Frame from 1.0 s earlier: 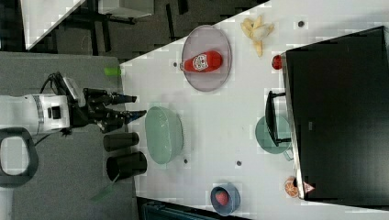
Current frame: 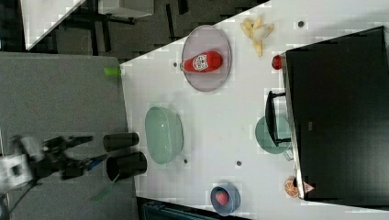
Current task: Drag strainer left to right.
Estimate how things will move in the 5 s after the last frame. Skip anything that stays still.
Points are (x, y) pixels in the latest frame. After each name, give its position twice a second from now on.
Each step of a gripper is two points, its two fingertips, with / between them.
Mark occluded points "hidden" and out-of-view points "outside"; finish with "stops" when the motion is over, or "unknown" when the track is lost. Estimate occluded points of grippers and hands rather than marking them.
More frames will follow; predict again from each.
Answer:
green oval strainer: (164, 135) (164, 135) (164, 135) (165, 135) (167, 136) (174, 138) (185, 136) (201, 131) (218, 129) (229, 130) (230, 130)
black robot gripper: (93, 138)/(108, 156) (124, 140)/(132, 159) (153, 141)/(155, 162) (162, 131)/(165, 154) (171, 124)/(174, 149) (179, 126)/(181, 151) (189, 122)/(192, 149) (208, 116)/(210, 144) (229, 114)/(229, 143) (244, 112)/(245, 143) (232, 114)/(235, 144)

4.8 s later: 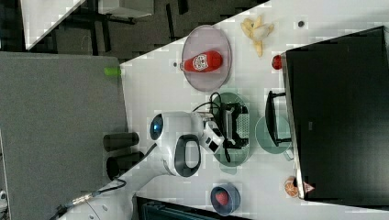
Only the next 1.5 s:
black robot gripper: (248, 111)/(249, 142) (207, 118)/(213, 148) (166, 125)/(178, 153) (143, 129)/(159, 157)

